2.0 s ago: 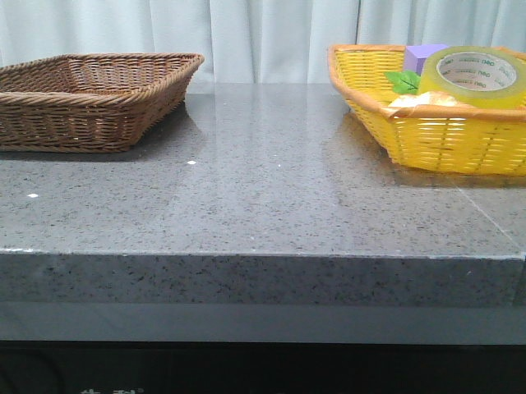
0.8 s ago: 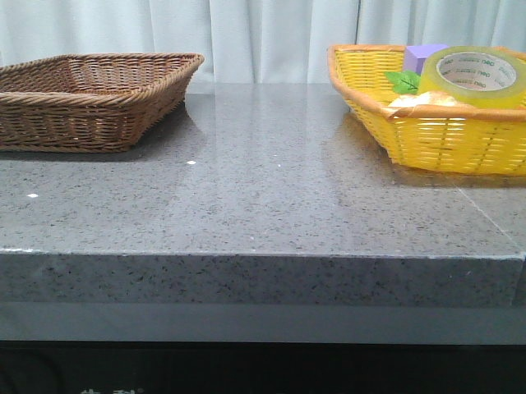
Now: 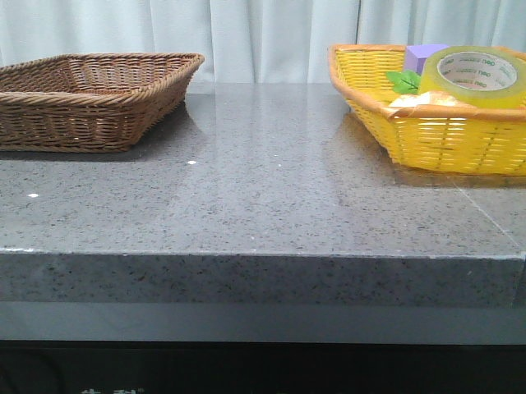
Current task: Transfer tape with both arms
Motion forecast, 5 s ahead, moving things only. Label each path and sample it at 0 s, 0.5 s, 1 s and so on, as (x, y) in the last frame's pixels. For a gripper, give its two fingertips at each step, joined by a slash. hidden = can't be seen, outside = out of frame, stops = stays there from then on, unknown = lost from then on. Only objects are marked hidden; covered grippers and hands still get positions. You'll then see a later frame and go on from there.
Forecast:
yellow tape roll: (473, 80) (473, 80) (473, 80) (473, 80) (473, 80) (472, 80) (469, 79) (468, 70) (470, 26) (418, 12) (287, 30)
robot's right gripper: outside outside outside outside outside (483, 30)/outside (483, 72)/(519, 75) (497, 74)/(515, 75) outside outside outside

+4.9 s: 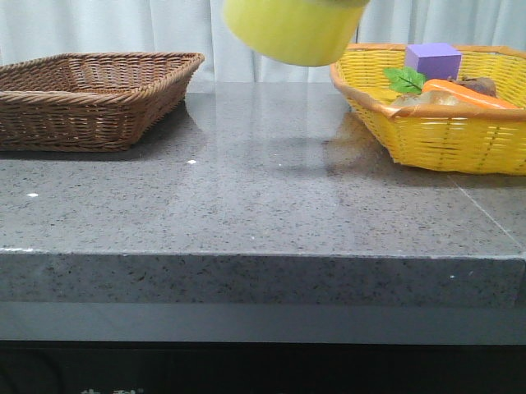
yellow tape roll: (296, 16) (246, 97) (246, 137) (252, 147) stops
robot's left gripper: outside outside outside outside outside outside outside outside outside outside (186, 62)/(242, 58)
robot's right gripper: outside (277, 79)/(295, 79) (275, 115)/(292, 114) (265, 112)/(297, 109) (260, 57)/(293, 57) (281, 41)/(281, 41) outside outside stops

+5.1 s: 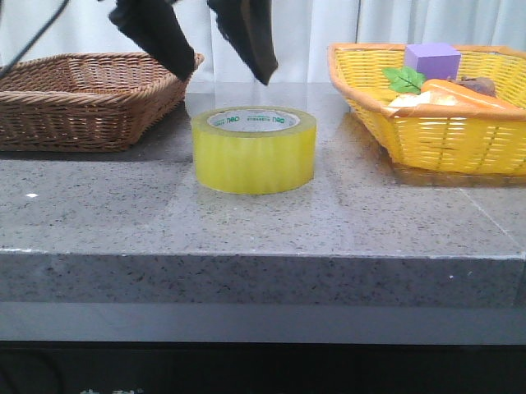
yellow tape roll: (254, 150) (259, 152) (264, 154) (262, 79) (132, 23) (75, 28) (66, 73) (60, 99) stops
robot's left gripper: (194, 71)/(248, 69) (202, 131)/(252, 136) (209, 136)/(236, 140) (211, 66)/(228, 66) outside (15, 14)/(31, 13) (23, 57)/(58, 55) (32, 40)/(41, 39) outside outside outside

